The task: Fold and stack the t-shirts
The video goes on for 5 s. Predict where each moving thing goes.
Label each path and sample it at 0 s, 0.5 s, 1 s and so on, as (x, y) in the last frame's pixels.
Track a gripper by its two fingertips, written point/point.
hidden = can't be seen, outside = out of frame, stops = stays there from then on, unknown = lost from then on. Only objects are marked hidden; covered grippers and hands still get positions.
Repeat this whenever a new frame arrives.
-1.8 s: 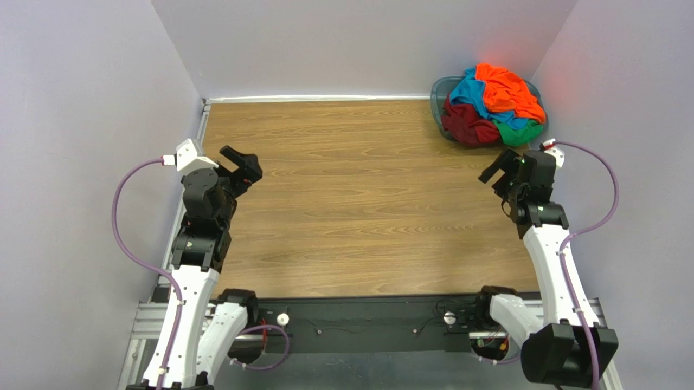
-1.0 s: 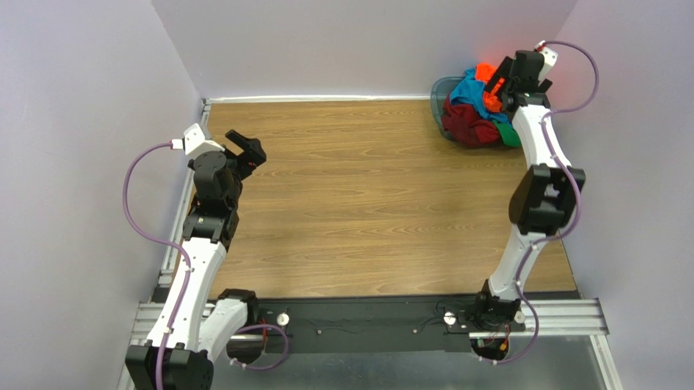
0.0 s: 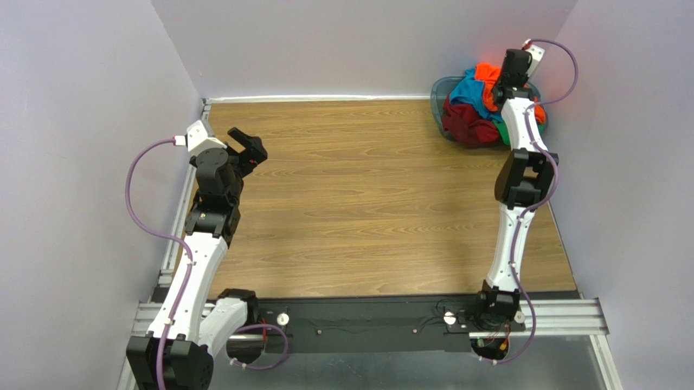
orange t-shirt: (509, 92) (512, 78) (479, 71) (410, 120) (347, 193) (356, 206) stops
left gripper: (230, 131)/(257, 140) (226, 133)/(256, 139) (228, 137)/(262, 142) (230, 144)/(266, 150) (241, 159)/(274, 172) (264, 172)/(288, 197) (276, 176)/(295, 204) (278, 174)/(293, 202) (292, 176)/(305, 200) (298, 192)/(304, 201) (300, 186)/(303, 190)
right gripper: (497, 93)/(501, 95) (520, 46)/(525, 50) (473, 14)/(478, 16) (435, 54)/(440, 55) (418, 141)/(428, 147) (425, 184)/(445, 192) (426, 195)/(445, 202) (425, 200)/(444, 207) (426, 206)/(444, 211) (426, 207)/(444, 212) (426, 199)/(443, 205)

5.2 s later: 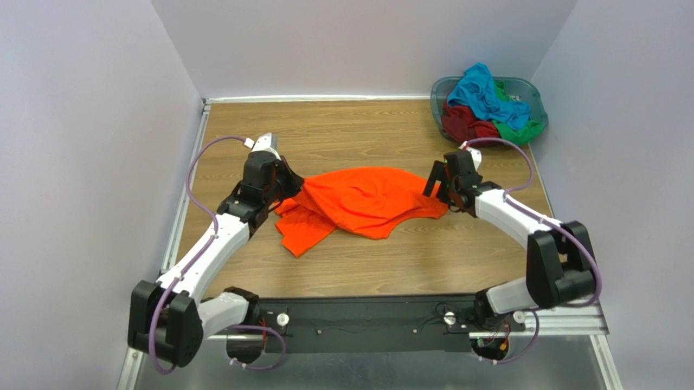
orange t-shirt: (354, 205) (352, 205) (341, 181) (335, 143) (347, 158) (335, 54) (337, 140) (339, 169) stops
left gripper: (300, 179)/(303, 183) (299, 181)/(300, 185) (268, 129)/(271, 133) (199, 74)/(205, 77) (243, 19)/(248, 24) (229, 0)/(233, 5) (258, 144)/(259, 150) (230, 156)/(266, 167) (255, 138)/(287, 155) (294, 119)/(319, 143) (309, 155)/(329, 182)
right gripper: (425, 194)/(442, 200) (434, 204)/(437, 206) (442, 150)/(445, 152) (459, 74)/(463, 71) (434, 45)/(438, 42) (430, 6)/(435, 4) (420, 152)/(424, 155) (415, 199)/(439, 205) (395, 205)/(421, 208) (370, 218)/(394, 219) (385, 200)/(407, 202)

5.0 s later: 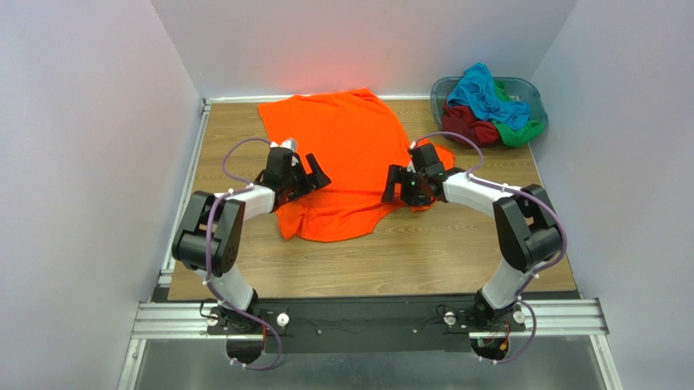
orange t-shirt: (344, 168) (357, 173) (361, 174) (361, 174) (361, 174) (361, 173) (369, 169) stops
left gripper: (309, 155)/(329, 182) (369, 188)/(386, 221) (329, 158)/(351, 184) (304, 143)/(325, 169) (302, 141)/(321, 167) (301, 147)/(320, 174) (298, 161)/(320, 187) (284, 155)/(309, 177) (246, 147)/(266, 170) (250, 153)/(268, 174) (260, 171)/(264, 177)
right gripper: (385, 200)/(407, 203) (405, 168)/(424, 171) (404, 197)/(423, 199) (376, 245)/(398, 243) (364, 263)/(386, 257) (370, 249)/(389, 246) (416, 213)/(433, 217) (428, 199)/(448, 205) (428, 208)/(449, 215) (428, 215)/(449, 220) (418, 230)/(441, 233)

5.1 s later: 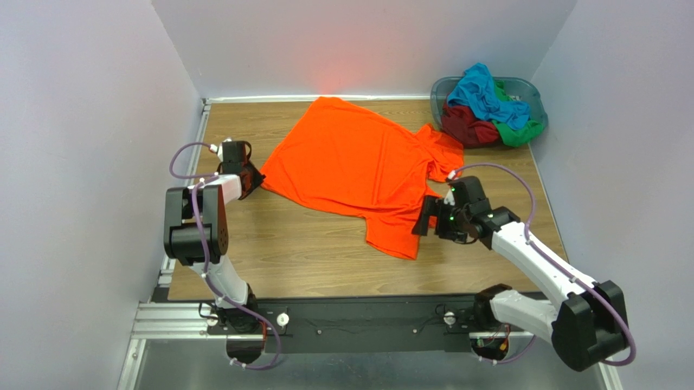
orange t-shirt: (367, 170) (361, 180) (358, 182) (357, 184) (353, 191) (343, 165) (329, 141) (334, 152) (352, 192) (343, 210) (331, 187)
left gripper: (261, 174)/(264, 178) (259, 208)/(260, 211) (255, 212)/(256, 216) (254, 212)/(255, 216) (247, 206)/(249, 211) (228, 140)/(231, 145) (182, 89)/(186, 92) (146, 79)/(153, 81) (176, 104)/(182, 106) (250, 138)/(252, 142) (256, 118)/(257, 121)
right gripper: (416, 233)/(439, 235) (403, 262)/(423, 262) (410, 265)/(422, 264) (418, 264)/(421, 265) (425, 261)/(429, 262) (428, 168)/(432, 171) (471, 90)/(475, 90) (534, 50)/(540, 48) (527, 65)/(533, 63) (421, 115)/(424, 117) (402, 121)/(406, 123)

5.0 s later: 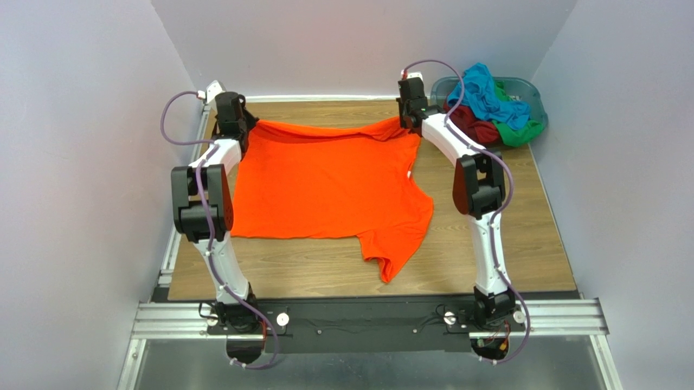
orange t-shirt: (331, 187) (330, 182) (330, 184) (330, 184) (330, 184) (330, 184) (330, 185) (330, 185) (330, 185) (332, 188) (344, 202)
left gripper: (256, 118)/(257, 121) (249, 99)/(255, 107) (235, 80)/(259, 107) (250, 136)/(274, 163) (251, 154)/(274, 180) (249, 154)/(272, 180) (249, 154)/(272, 180) (249, 154)/(272, 180) (247, 153)/(271, 179) (249, 161)/(272, 186) (249, 184)/(270, 204)
right gripper: (402, 121)/(406, 124) (397, 112)/(403, 114) (394, 129)/(412, 132) (387, 193)/(410, 194) (357, 243)/(380, 236) (347, 260)/(369, 249) (341, 267)/(363, 256) (336, 272)/(358, 260) (349, 253)/(370, 247) (381, 243)/(400, 240) (391, 259)/(413, 258)

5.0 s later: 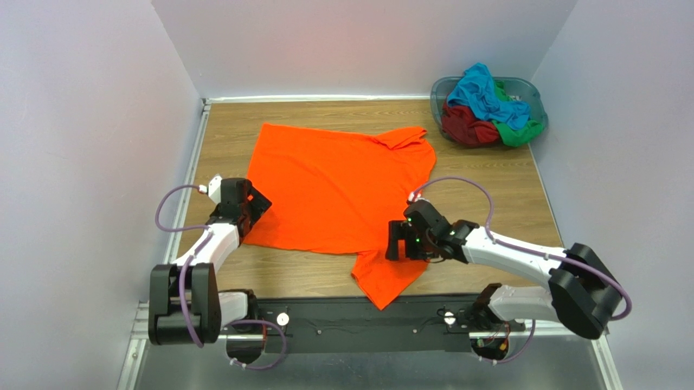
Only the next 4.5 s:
left gripper: (249, 184)/(270, 204) (228, 177)/(259, 197) (254, 151)/(281, 175) (263, 153)/(285, 177) (268, 158)/(287, 181) (267, 160)/(285, 182) (267, 161)/(285, 184) stops
right gripper: (391, 259)/(413, 258) (391, 241)/(413, 241) (424, 203)/(441, 206) (426, 198)/(439, 198) (422, 196)/(436, 197) (426, 199)/(439, 200) (427, 201)/(440, 201) (423, 207)/(437, 207) (427, 209)/(440, 209) (438, 217)/(451, 220)

